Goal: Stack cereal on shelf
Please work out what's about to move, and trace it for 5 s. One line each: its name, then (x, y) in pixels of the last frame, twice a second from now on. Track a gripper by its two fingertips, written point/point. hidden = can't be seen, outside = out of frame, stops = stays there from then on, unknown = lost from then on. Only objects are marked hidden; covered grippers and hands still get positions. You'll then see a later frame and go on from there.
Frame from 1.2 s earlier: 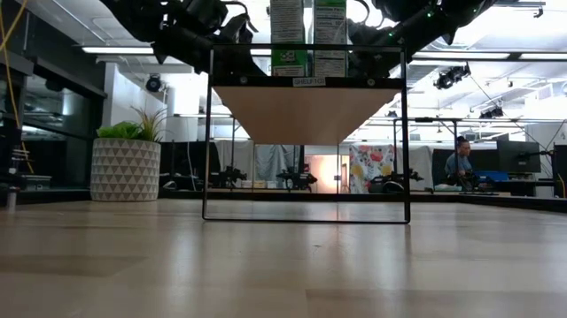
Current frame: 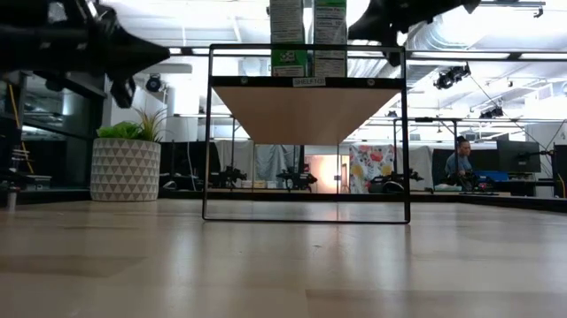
robot's left gripper: (172, 51)/(172, 51) (161, 59)/(161, 59) (161, 59)/(161, 59) (160, 62)/(160, 62) (149, 108)/(149, 108) (146, 79)/(146, 79) (146, 75)/(146, 75) (140, 74)/(140, 74) stops
robot's right gripper: (342, 40)/(342, 40) (378, 6)/(378, 6) outside (434, 40)/(434, 40) (432, 86)/(432, 86) (438, 121)/(438, 121) (442, 61)/(442, 61) (441, 77)/(441, 77) stops

